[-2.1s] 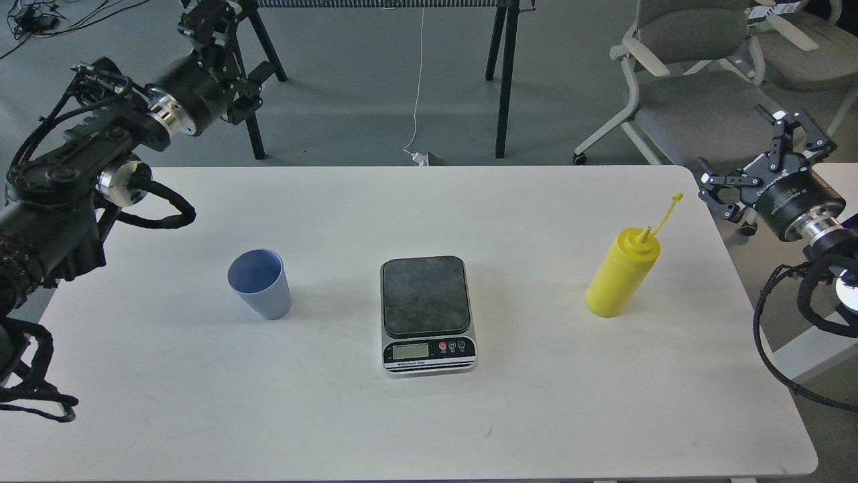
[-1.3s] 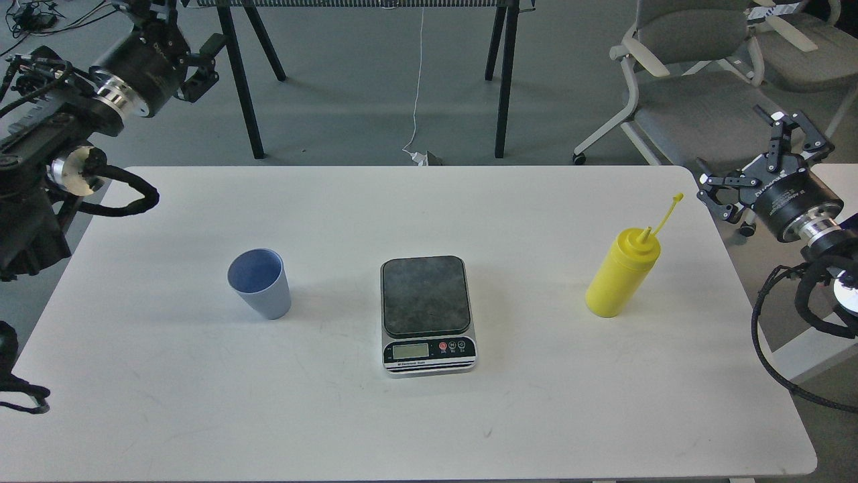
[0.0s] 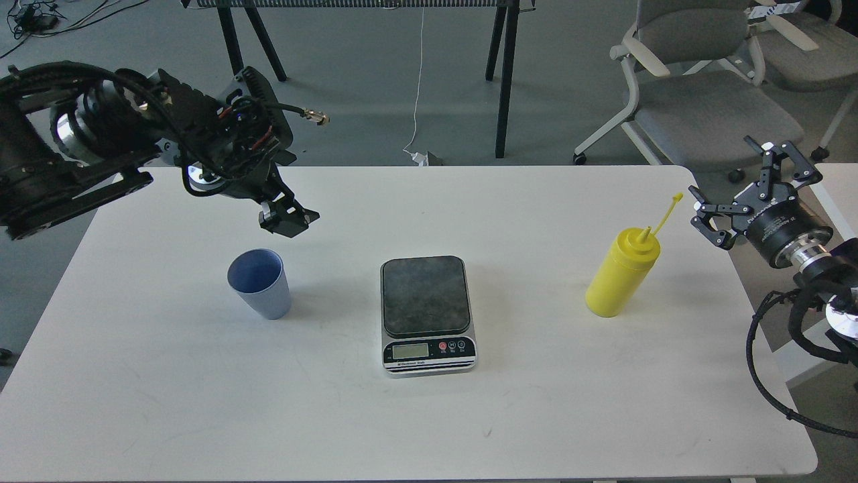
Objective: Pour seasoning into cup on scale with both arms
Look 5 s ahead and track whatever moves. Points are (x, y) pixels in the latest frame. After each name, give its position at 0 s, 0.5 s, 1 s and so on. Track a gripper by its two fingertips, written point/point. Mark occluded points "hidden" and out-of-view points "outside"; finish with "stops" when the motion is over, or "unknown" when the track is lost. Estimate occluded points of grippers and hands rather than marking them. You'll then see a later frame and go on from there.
blue ribbed cup: (261, 283) (261, 283) (261, 283) (261, 283) (262, 283) (262, 283) (262, 279) (264, 272) (329, 233) (428, 263) (417, 275)
robot's left gripper: (315, 220)/(295, 167) (264, 251)/(246, 201) (266, 270)/(248, 222) (271, 277)/(253, 232) (261, 282)/(243, 241) (257, 286)/(241, 250) (250, 272)/(248, 270) (254, 267)/(253, 265) (326, 212)/(325, 210) (428, 251)/(428, 248) (415, 263)/(415, 260)
robot's right gripper: (750, 138)/(697, 183) (749, 144)/(697, 188) (749, 148)/(697, 192) (753, 151)/(700, 195) (752, 157)/(700, 200) (754, 161)/(702, 204) (755, 164)/(704, 207) (760, 168)/(707, 210) (759, 168)/(707, 210) (768, 170)/(716, 213) (772, 171)/(719, 213)

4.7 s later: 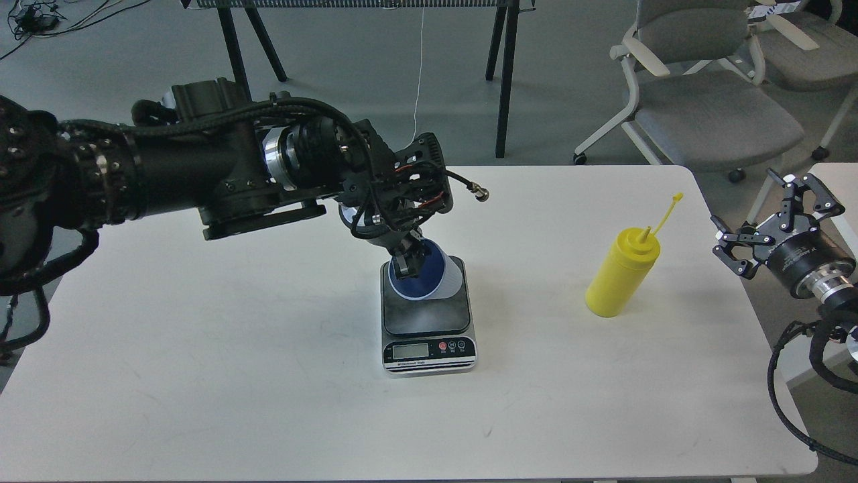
blue ribbed cup: (425, 271) (409, 279) (409, 284) (424, 276) (418, 275) stops
robot's left gripper: (424, 257)/(424, 253) (409, 266)/(408, 262) (410, 271)/(409, 266) (417, 280)/(412, 250) (424, 253)/(415, 217) (480, 139)/(449, 97) outside (185, 19)/(190, 72) (190, 54)/(193, 104) (194, 78)/(196, 126) (193, 100)/(192, 146)
robot's right gripper: (772, 171)/(719, 213) (775, 173)/(721, 215) (776, 176)/(723, 218) (777, 181)/(724, 222) (777, 185)/(724, 225) (779, 180)/(725, 221) (788, 175)/(733, 216) (783, 157)/(727, 200) (799, 104)/(737, 156) outside (757, 277)/(700, 267)

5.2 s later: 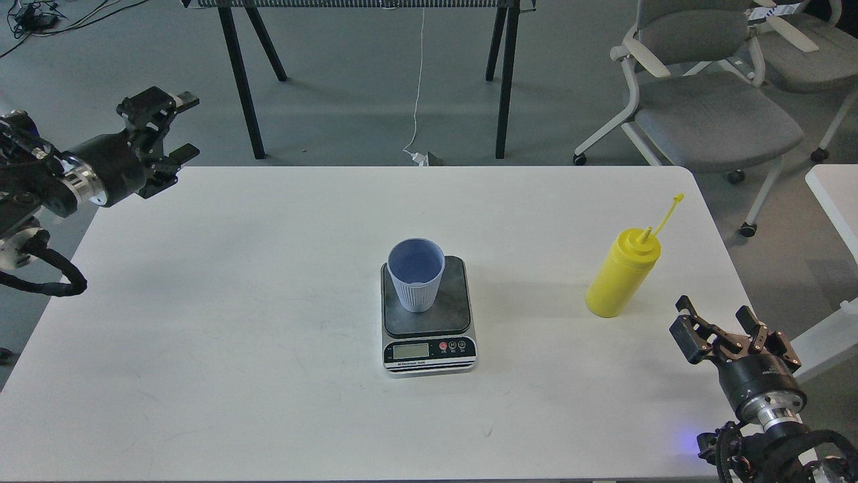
yellow squeeze bottle: (623, 271) (623, 271) (623, 271) (623, 271) (623, 271) (623, 271) (623, 271) (620, 267) (716, 162) hidden hidden
robot's left gripper: (196, 102)/(195, 147) (215, 116)/(213, 161) (213, 124)/(211, 169) (214, 130)/(211, 175) (214, 136)/(212, 180) (214, 143)/(212, 186) (214, 147)/(211, 190) (214, 148)/(211, 191) (213, 148)/(210, 191) (212, 152)/(210, 196) (212, 159)/(210, 202)
robot's right gripper: (744, 308)/(689, 297) (718, 303)/(662, 298) (668, 299)/(615, 299) (653, 295)/(601, 297) (659, 283)/(606, 285) (658, 269)/(605, 273) (645, 262)/(597, 267) (611, 250)/(610, 251) (736, 92)/(735, 92) outside (462, 80)/(462, 81)

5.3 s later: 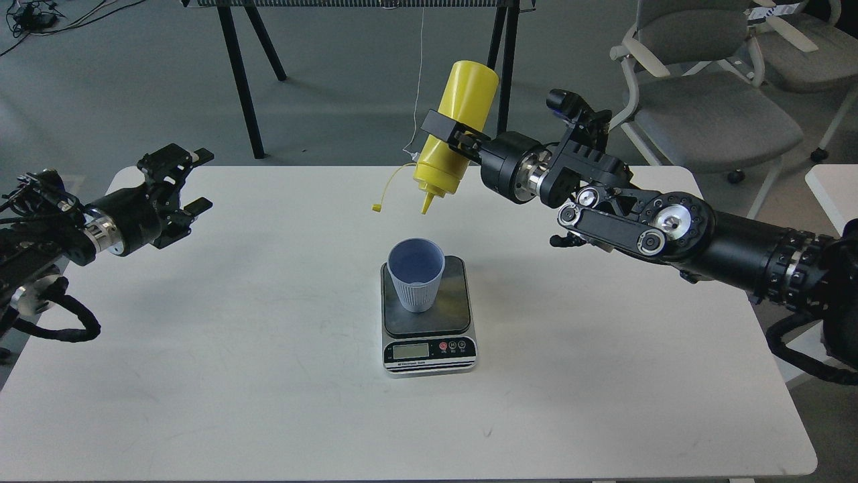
yellow squeeze bottle: (456, 130) (453, 140) (442, 159) (439, 119) (440, 81) hidden (719, 220) (687, 242) (645, 264) (631, 268) (626, 275)
robot's left gripper: (211, 157)/(209, 201) (212, 158)/(210, 202) (213, 159)/(211, 203) (212, 160)/(210, 203) (206, 166)/(203, 210) (205, 175)/(202, 218) (209, 184)/(205, 227) stops
robot's right gripper: (438, 124)/(438, 124) (433, 134)/(434, 134) (423, 159)/(424, 159) (421, 167)/(422, 167) outside outside (745, 139)/(744, 139) (678, 230)/(677, 230) (638, 248)/(635, 248) (631, 248)/(611, 249) (646, 267)/(595, 271)

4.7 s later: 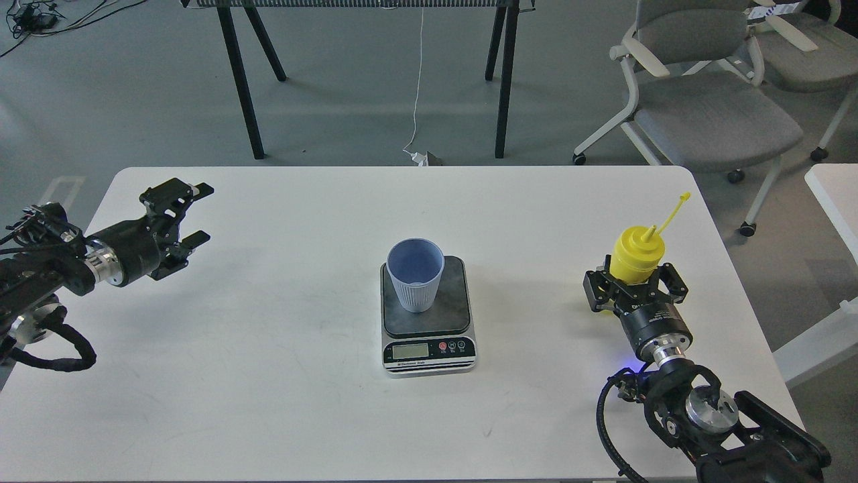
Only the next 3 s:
robot's left gripper: (211, 191)/(207, 233) (209, 190)/(205, 232) (210, 190)/(206, 233) (212, 184)/(208, 227) (214, 164)/(212, 207) (217, 124)/(218, 169) (209, 105)/(213, 152)
robot's right gripper: (638, 252)/(602, 255) (647, 278)/(596, 282) (685, 299)/(630, 303) (714, 339)/(654, 360) (845, 150)/(760, 187) (727, 58)/(658, 104) (711, 66)/(646, 105)

